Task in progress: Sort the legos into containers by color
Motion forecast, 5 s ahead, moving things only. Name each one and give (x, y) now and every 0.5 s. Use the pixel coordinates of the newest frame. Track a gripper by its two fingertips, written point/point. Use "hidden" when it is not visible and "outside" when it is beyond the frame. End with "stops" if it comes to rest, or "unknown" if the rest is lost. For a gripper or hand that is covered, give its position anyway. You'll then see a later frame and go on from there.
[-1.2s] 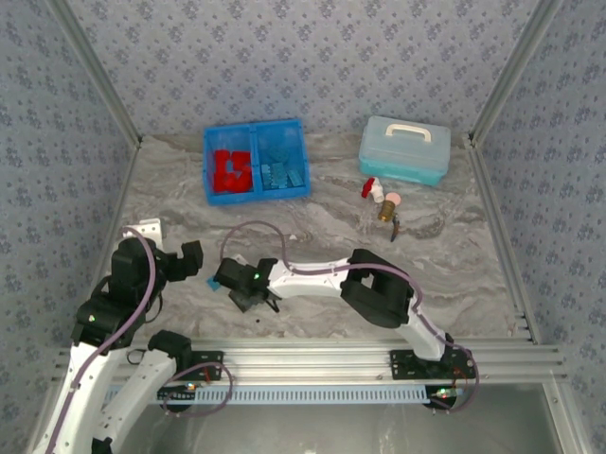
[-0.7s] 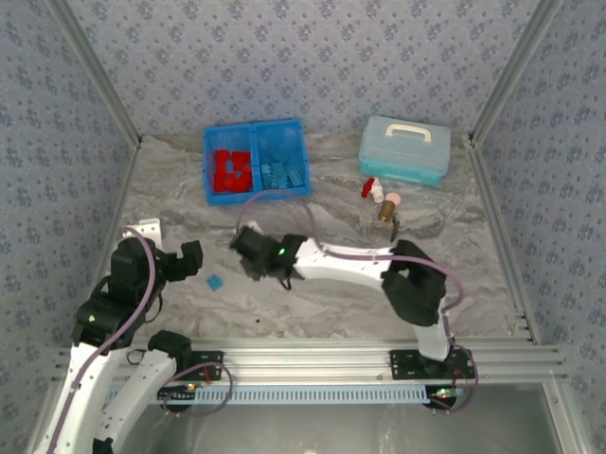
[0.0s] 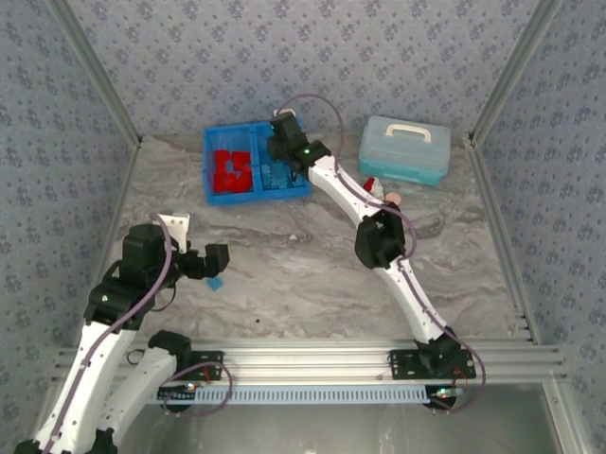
blue lego brick: (214, 282) (214, 282) (214, 282) hidden hidden hidden hidden hidden (295, 162) stops
robot's left gripper: (191, 245)/(225, 247) (190, 244)/(224, 247) (175, 270)/(206, 251) (198, 294)/(221, 270) (209, 290)/(220, 281) (234, 227)/(242, 223) (273, 152)/(281, 149) (275, 156)/(292, 151) (250, 149)/(287, 147) (190, 224)/(227, 228) (160, 238)/(195, 232)
robot's right gripper: (276, 142)/(285, 141) (272, 141)/(290, 139) (289, 163)/(318, 155) (319, 204)/(355, 197) (321, 206)/(357, 200) (331, 204)/(367, 200) (339, 210)/(375, 207) (343, 219)/(378, 219) (400, 221)/(439, 228) (430, 237)/(464, 249) (408, 218)/(440, 222)

